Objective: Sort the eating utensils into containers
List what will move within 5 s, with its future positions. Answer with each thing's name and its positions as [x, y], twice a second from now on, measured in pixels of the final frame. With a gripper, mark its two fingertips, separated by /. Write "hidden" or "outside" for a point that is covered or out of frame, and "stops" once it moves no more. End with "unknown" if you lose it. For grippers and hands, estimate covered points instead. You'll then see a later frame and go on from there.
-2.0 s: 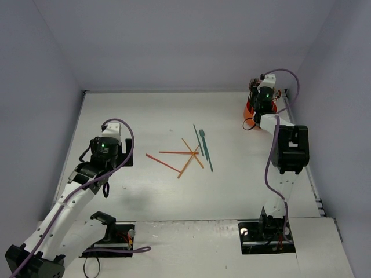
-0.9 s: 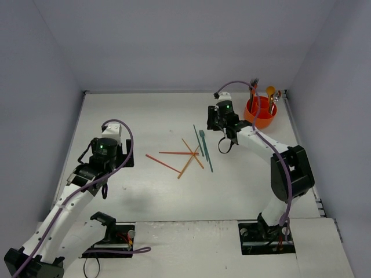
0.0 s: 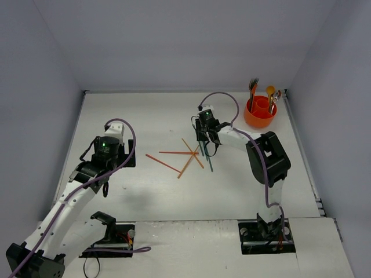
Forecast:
teal plastic fork: [204, 144] [211, 130] [217, 116] [234, 96] [256, 85] [255, 91] [252, 95] stops
teal chopstick: [209, 155] [212, 154] [215, 152] stops
robot's right gripper: [199, 137]/[204, 136] [198, 136]/[202, 135] [197, 130]/[199, 130] [229, 88]/[230, 88] [256, 73]/[257, 74] [253, 85]/[255, 85] [252, 94]/[256, 96] [248, 81]/[256, 82] [225, 137]/[232, 137] [213, 147]/[219, 147] [209, 146]/[214, 145]

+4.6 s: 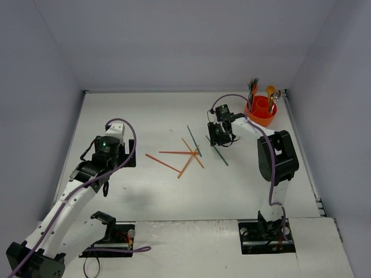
teal chopstick: [217, 151] [217, 151] [213, 149] [233, 97] [277, 76] [271, 87] hidden hidden [268, 98] stops
robot's right gripper: [211, 146]/[218, 145] [209, 146]/[213, 145] [208, 144]/[209, 144] [233, 85]/[235, 85] [279, 68]/[281, 68] [273, 78]/[275, 78] [263, 93]/[269, 94] [234, 89]/[245, 88] [197, 135]/[206, 133] [189, 143]/[195, 140] [193, 140]/[196, 139]

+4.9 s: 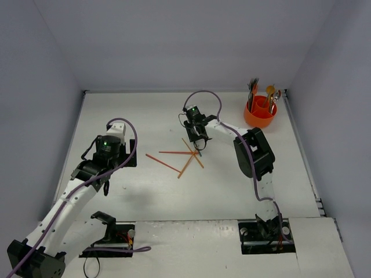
teal chopstick: [195, 141] [211, 136] [238, 98] [271, 77] [271, 83] hidden [269, 96] stops
robot's right gripper: [192, 140]/[196, 138] [206, 135]/[207, 134] [238, 96]/[240, 96] [275, 71]/[277, 71] [270, 82]/[272, 83] [263, 91]/[270, 93] [235, 87]/[245, 88] [197, 144]/[207, 143] [190, 152]/[199, 154] [188, 158]/[194, 159] [189, 159]/[191, 159]

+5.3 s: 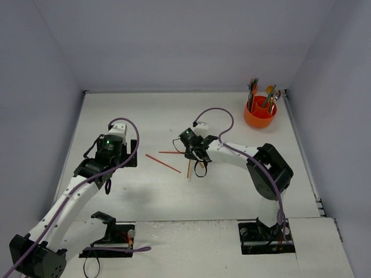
light orange chopstick: [190, 159] [233, 100] [272, 80] [268, 87] [267, 89] hidden [261, 96] stops
light orange chopstick: [194, 153] [193, 153] [193, 153] [193, 153] [193, 153] [193, 153] [193, 153] [193, 153] [194, 154] [198, 155] [201, 156]
robot's right gripper: [190, 155]/[192, 155] [237, 89]/[239, 90] [271, 77]/[273, 78] [268, 83]/[270, 84] [267, 88]/[270, 88] [248, 88]/[260, 89] [200, 125]/[209, 123] [188, 151]/[194, 148] [189, 150]/[194, 148] [200, 158]/[203, 157] [199, 156]/[202, 154]

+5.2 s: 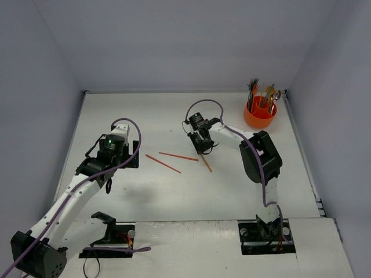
light orange chopstick: [202, 157] [213, 134] [264, 82] [269, 85] hidden hidden [262, 95] [262, 95] [262, 95] [262, 95] hidden
red-orange chopstick: [179, 156] [179, 156] [179, 156] [179, 156] [179, 156] [179, 156] [179, 156] [179, 156] [179, 157] [192, 144] [236, 92]
robot's right gripper: [198, 154]/[201, 153] [205, 140]/[206, 139] [268, 71]/[270, 71] [270, 81]/[272, 81] [265, 91]/[269, 92] [244, 80]/[255, 79] [185, 143]/[193, 136] [173, 161]/[179, 153] [175, 159]/[179, 155] [186, 155]/[187, 154] [234, 93]/[236, 92]

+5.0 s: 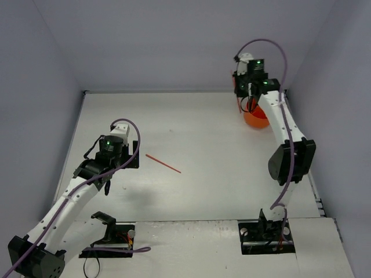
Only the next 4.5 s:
red-orange chopstick: [236, 92] [258, 84] [269, 84] hidden hidden hidden hidden hidden hidden hidden
red-orange chopstick: [163, 163] [163, 163] [163, 163] [163, 163] [163, 163] [163, 163] [163, 163] [169, 157] [188, 141] [207, 124]
robot's left gripper: [115, 156]/[137, 158] [116, 157]/[137, 159] [117, 158]/[138, 160] [119, 158]/[140, 160] [132, 152]/[150, 161] [158, 152]/[166, 168] [161, 158]/[165, 171] [163, 162]/[163, 164] [183, 134]/[184, 135] [207, 126]/[209, 127]
robot's right gripper: [234, 92]/[236, 92] [270, 77]/[272, 78] [268, 83]/[270, 84] [262, 95]/[268, 96] [256, 77]/[269, 77] [237, 125]/[249, 125] [236, 136]/[249, 135] [236, 139]/[249, 138] [227, 134]/[240, 132] [211, 117]/[223, 116]

